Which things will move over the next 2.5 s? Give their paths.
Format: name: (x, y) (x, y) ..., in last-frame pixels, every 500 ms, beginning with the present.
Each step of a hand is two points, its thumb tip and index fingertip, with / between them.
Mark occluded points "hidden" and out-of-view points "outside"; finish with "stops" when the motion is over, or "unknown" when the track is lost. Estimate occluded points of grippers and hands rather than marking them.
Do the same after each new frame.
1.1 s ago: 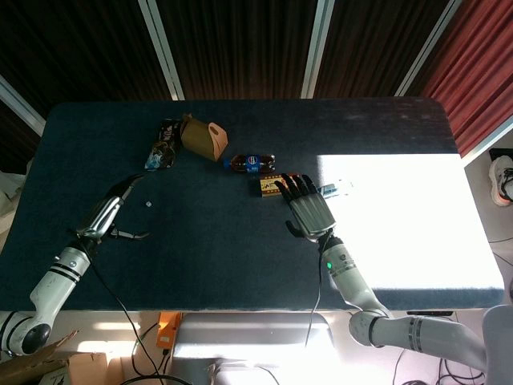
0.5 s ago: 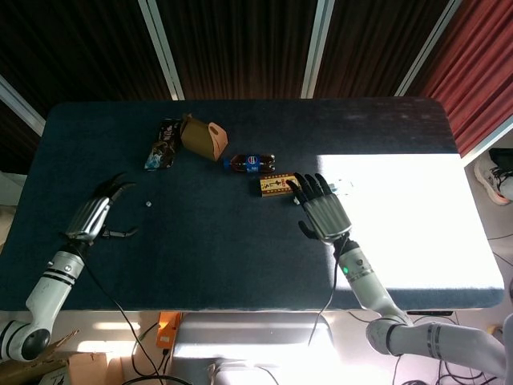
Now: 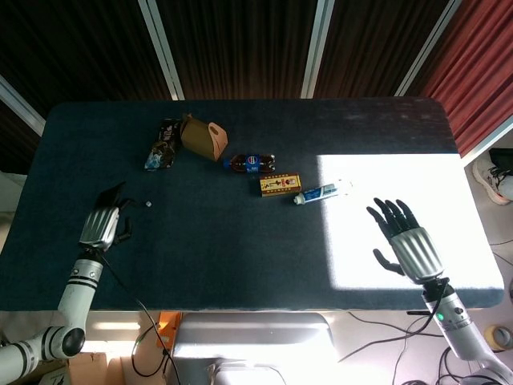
left robot hand: (128, 217)/(134, 201) (137, 211)/(144, 200) (139, 210)/(147, 202) (144, 210)/(150, 202) (144, 209)/(149, 202) (147, 212)/(152, 207)
right robot hand: (374, 249)/(367, 208) (375, 256)/(364, 216) (372, 258)/(360, 218) (373, 258)/(362, 218) (375, 259)/(363, 218) (378, 260)/(367, 219)

